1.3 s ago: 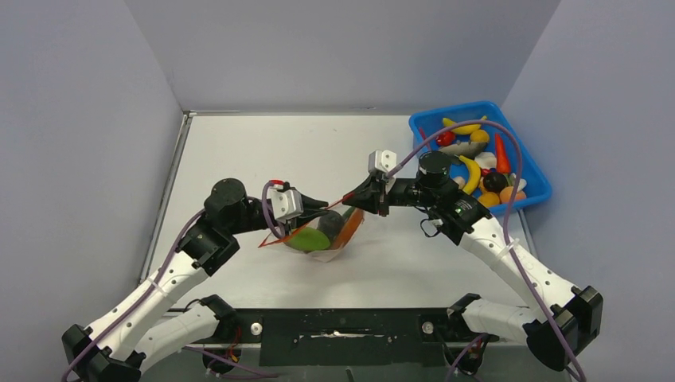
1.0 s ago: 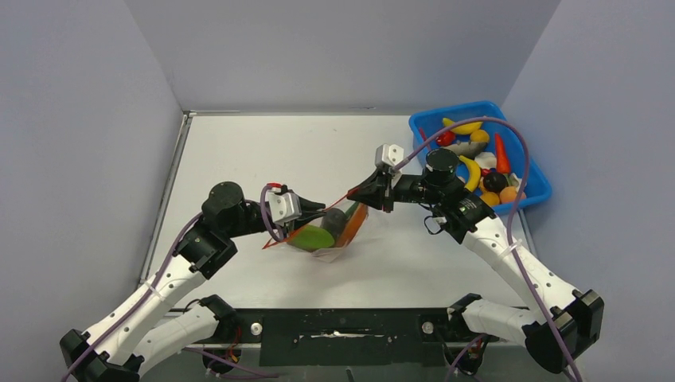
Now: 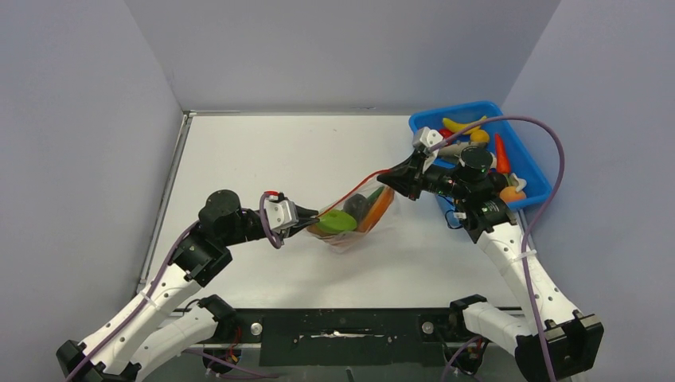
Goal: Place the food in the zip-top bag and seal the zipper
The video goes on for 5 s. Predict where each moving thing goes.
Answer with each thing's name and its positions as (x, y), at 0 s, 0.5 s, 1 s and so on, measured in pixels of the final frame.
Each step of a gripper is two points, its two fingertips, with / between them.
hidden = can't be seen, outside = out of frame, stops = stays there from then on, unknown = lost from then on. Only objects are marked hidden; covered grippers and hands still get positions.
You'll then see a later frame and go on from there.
clear zip-top bag with red zipper holding toy food: (354, 213) (361, 210) (365, 209) (366, 216) (371, 217) (380, 199) (382, 184) (379, 179) stops
robot's left gripper: (319, 216)/(319, 217) (316, 218)/(316, 218) (314, 220)/(315, 221) (312, 224)/(312, 224) (319, 233)/(319, 233) (294, 206)/(304, 216) (290, 216)/(301, 226) (287, 216)/(302, 230) (268, 203)/(290, 211) (252, 189)/(277, 192) (254, 183)/(279, 186)
robot's right gripper: (378, 176)/(378, 176) (387, 172)/(387, 172) (397, 171)/(397, 171) (396, 180)/(396, 180) (400, 191)/(400, 191) (401, 160)/(401, 160) (401, 138)/(401, 138) (393, 132)/(401, 130) (381, 148)/(398, 138) (390, 171)/(414, 163) (411, 173)/(439, 176)

